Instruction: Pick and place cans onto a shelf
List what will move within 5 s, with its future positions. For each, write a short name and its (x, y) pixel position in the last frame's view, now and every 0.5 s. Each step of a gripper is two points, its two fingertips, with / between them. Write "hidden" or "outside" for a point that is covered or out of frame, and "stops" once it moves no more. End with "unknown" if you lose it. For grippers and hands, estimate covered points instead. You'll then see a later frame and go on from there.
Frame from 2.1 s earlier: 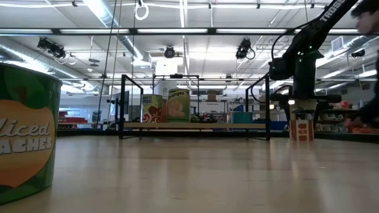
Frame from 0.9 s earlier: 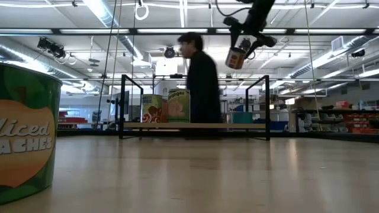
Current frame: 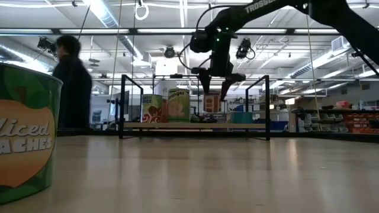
small red and white can: (212, 104) (210, 110) (211, 112) (208, 115) stops
robot's right gripper: (207, 96)/(220, 100) (206, 104)/(218, 107) (207, 106)/(219, 110) (203, 104)/(216, 110) (201, 93)/(214, 98) (205, 104)/(206, 104) (206, 111)/(206, 111) (205, 110)/(205, 110) (198, 96)/(198, 96) (187, 32)/(187, 32) outside

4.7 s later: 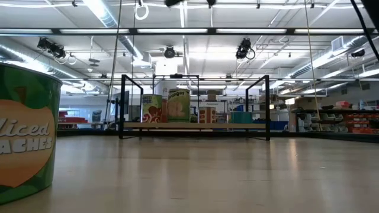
green sliced peaches can: (25, 133) (25, 133) (25, 133) (25, 133) (30, 130) (40, 125) (47, 128) (47, 128) (47, 124) (77, 93) (182, 48)
robot's right gripper: (166, 5)/(168, 7) outside/(106, 16) outside outside outside (63, 18)/(69, 27) (97, 30)/(100, 38) (31, 94)/(50, 104) (22, 118)/(41, 123) (48, 56)/(60, 69) (179, 36)/(183, 44)

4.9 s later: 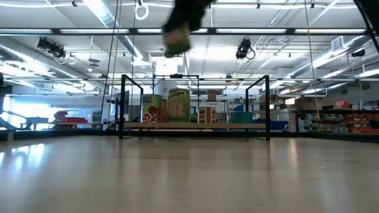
green sliced peaches can: (177, 41) (199, 76) (213, 99) (212, 104) (212, 110) (212, 113) stops
robot's right gripper: (161, 30)/(166, 39) (199, 76)/(203, 77) (204, 98)/(206, 98) (203, 110)/(204, 110) (203, 111)/(205, 111) (208, 97)/(210, 97) (209, 103)/(209, 103) (207, 105)/(207, 105) (203, 108)/(203, 108) (204, 107)/(204, 107) (201, 84)/(201, 84)

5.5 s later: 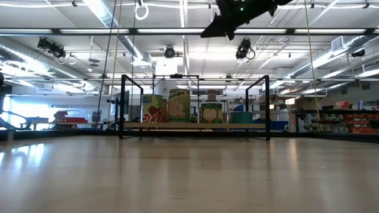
robot's left gripper: outside outside (115, 32)/(115, 31) (110, 28)/(109, 27) (98, 32)/(97, 30) (99, 43)/(98, 42) (99, 47)/(98, 46) stops
robot's right gripper: (199, 36)/(199, 36) outside outside outside outside (304, 25)/(302, 26) (303, 47)/(300, 48) stops

